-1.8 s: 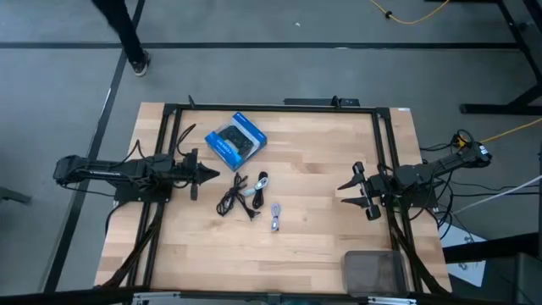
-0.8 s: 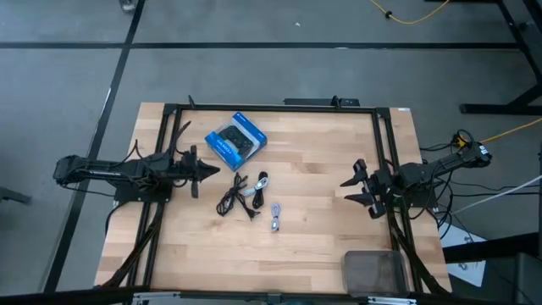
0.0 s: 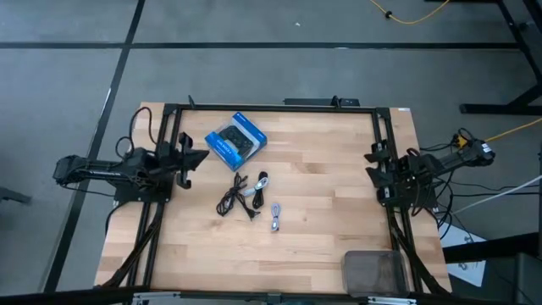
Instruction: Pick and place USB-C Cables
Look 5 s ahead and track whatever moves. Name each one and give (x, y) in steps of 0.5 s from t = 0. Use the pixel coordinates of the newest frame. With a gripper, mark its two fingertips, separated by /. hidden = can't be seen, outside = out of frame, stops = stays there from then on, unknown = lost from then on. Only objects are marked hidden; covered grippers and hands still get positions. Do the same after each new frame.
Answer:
large black bundled cable: (231, 194) (248, 203) (265, 213) (276, 219) (276, 219) (267, 221) (260, 221) stops
small thin black cable: (246, 206) (260, 219) (274, 232) (282, 240) stops
tightly coiled black cable: (260, 190) (268, 192) (277, 195) (282, 197) (283, 197) hidden hidden hidden (273, 197) (274, 197) hidden
white coiled cable: (255, 187) (263, 192) (271, 197) (277, 200) (278, 201) hidden hidden (256, 198) stops
pale lavender coiled cable: (275, 217) (286, 223) (296, 230) (302, 234) stops
robot's left gripper: (209, 152)/(209, 152) (228, 173)/(228, 173) (258, 200)/(258, 200) (234, 185)/(234, 185) (297, 195)/(297, 195) (255, 206)/(255, 206) (285, 200)/(285, 200) (283, 197)/(282, 202) (285, 194)/(280, 198) (289, 196)/(285, 200) (311, 203)/(310, 204)
robot's right gripper: (366, 168)/(364, 156) (346, 158)/(348, 148) (346, 158)/(348, 149) (339, 165)/(341, 155) (340, 164)/(341, 155) (341, 166)/(342, 156) (338, 170)/(339, 161) (337, 172)/(338, 162) (336, 173)/(337, 164) (337, 183)/(336, 173) (371, 187)/(365, 175)

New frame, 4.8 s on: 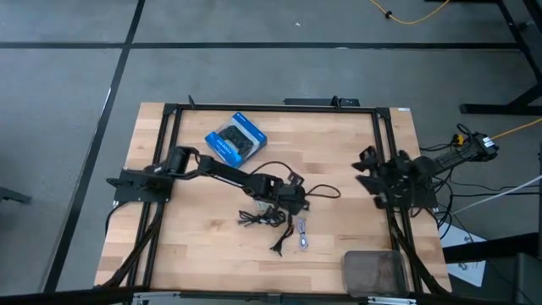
tightly coiled black cable: hidden (319, 204) (349, 236) (361, 255) (362, 272) (366, 266) (360, 274) stops
robot's left gripper: (297, 198)/(296, 199) (316, 199)/(316, 199) (343, 233)/(343, 233) (356, 253)/(356, 253) (359, 270)/(359, 270) (362, 262)/(361, 264) (363, 262)/(361, 264) (345, 222)/(344, 224) (266, 180)/(266, 181) (238, 172)/(238, 172) (252, 179)/(251, 183)
robot's right gripper: (359, 177)/(355, 166) (362, 201)/(354, 190) (354, 144)/(358, 137) (360, 135)/(367, 131) (360, 135)/(367, 131) (360, 136)/(367, 131) (360, 136)/(367, 131) (358, 139)/(365, 134) (357, 145)/(363, 139) (357, 150)/(362, 143) (357, 150)/(362, 144)

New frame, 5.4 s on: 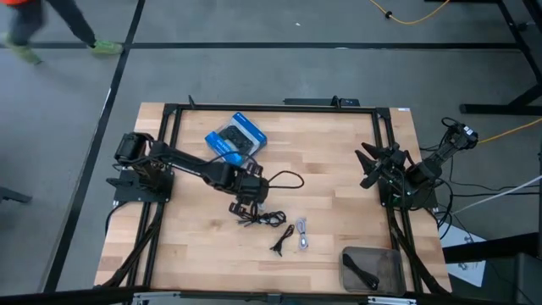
white coiled cable: (256, 198) hidden hidden hidden (281, 192) (306, 188) (326, 184) (330, 180) (334, 178) stops
robot's left gripper: (258, 187)/(255, 195) (260, 194)/(256, 201) (261, 197)/(257, 203) (260, 200)/(256, 206) (286, 191)/(285, 192) (323, 191)/(323, 192) (328, 177)/(328, 179) (326, 176)/(326, 177) (332, 174)/(332, 175) (334, 179)/(333, 181) (324, 171)/(323, 178)
robot's right gripper: (356, 150)/(362, 144) (356, 150)/(362, 144) (356, 150)/(362, 144) (356, 150)/(362, 144) (356, 151)/(361, 145) (345, 186)/(344, 176) (336, 183)/(338, 175) (337, 185)/(337, 176) (335, 184)/(336, 175) (335, 181)/(336, 175) (335, 180)/(335, 179)

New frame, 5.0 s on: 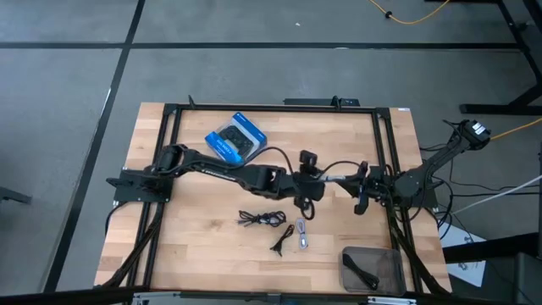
large black bundled cable: (263, 219) (263, 219) (263, 219) (263, 219) (263, 219) (263, 219) (263, 219) (274, 217) (292, 211) (310, 204) (318, 202)
small thin black cable: (282, 240) (282, 240) (282, 240) (282, 240) (282, 240) (282, 240) (282, 240) (283, 241) (287, 243) (291, 246) (292, 247)
white coiled cable: (335, 178) (354, 234) (369, 254) (366, 266) stops
robot's left gripper: (324, 171)/(323, 178) (297, 165)/(297, 172) (296, 158)/(297, 166) (295, 154)/(296, 161) (289, 159)/(290, 166) (245, 157)/(246, 164) (233, 194)/(234, 200) (284, 215)/(284, 220) (262, 243)/(261, 248) (300, 230)/(299, 235) (270, 225)/(269, 230)
robot's right gripper: (335, 180)/(335, 179) (358, 228)/(357, 228) (377, 251)/(376, 250) (372, 248)/(368, 245) (341, 204)/(339, 198) (305, 201)/(304, 194) (286, 213)/(285, 206) (316, 180)/(319, 174) (334, 181)/(337, 174) (336, 181)/(338, 175) (344, 178)/(347, 172)

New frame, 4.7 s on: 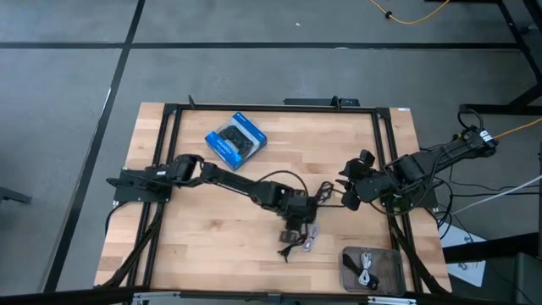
small thin black cable: (292, 247) (292, 247) (292, 247) (292, 246) (292, 240) (303, 223) (351, 247) (361, 251) (372, 256) (381, 260) (381, 260)
robot's left gripper: (305, 222)/(304, 227) (247, 218)/(246, 223) (237, 192)/(237, 197) (233, 186)/(234, 190) (233, 187)/(234, 191) (234, 185)/(235, 189) (237, 184)/(237, 188) (240, 183)/(241, 187) stops
robot's right gripper: (336, 181)/(339, 174) (339, 184)/(341, 179) (309, 218)/(307, 212) (298, 242)/(295, 236) (296, 238)/(295, 232) (311, 212)/(311, 212) (363, 245)/(363, 245) (384, 262)/(384, 259) (381, 262)/(382, 259) (348, 239)/(348, 235) (320, 242)/(320, 239)

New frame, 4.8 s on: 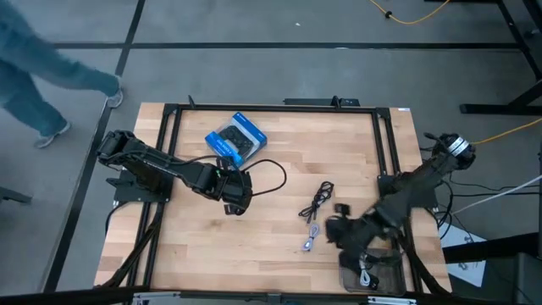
robot's left gripper: (241, 180)/(241, 184) (240, 180)/(241, 184) (231, 174)/(232, 178) (224, 172)/(224, 176) (222, 167)/(222, 171) stops
robot's right gripper: (328, 242)/(327, 238) (313, 239)/(312, 236) (313, 238)/(312, 235) (310, 234)/(309, 231) (308, 235)/(306, 232) (309, 239)/(308, 236) (306, 240)/(304, 237) (303, 236)/(302, 233) (303, 231)/(303, 228) (306, 235)/(306, 232) (303, 242)/(303, 239)

